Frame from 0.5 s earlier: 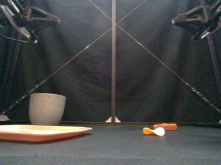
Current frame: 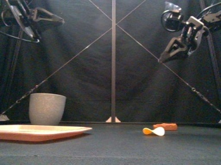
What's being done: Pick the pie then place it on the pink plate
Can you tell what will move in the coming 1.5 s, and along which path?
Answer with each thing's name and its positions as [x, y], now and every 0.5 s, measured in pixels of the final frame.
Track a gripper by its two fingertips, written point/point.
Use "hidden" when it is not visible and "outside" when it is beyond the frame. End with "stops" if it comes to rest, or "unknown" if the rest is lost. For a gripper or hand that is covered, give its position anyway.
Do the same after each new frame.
left gripper: [64, 21]/[63, 23] [67, 28]/[66, 29] [68, 28]/[67, 29] [67, 32]/[66, 33]
right gripper: [159, 61]/[160, 62] [167, 75]/[166, 84] [170, 97]/[163, 97] [170, 114]/[159, 115]

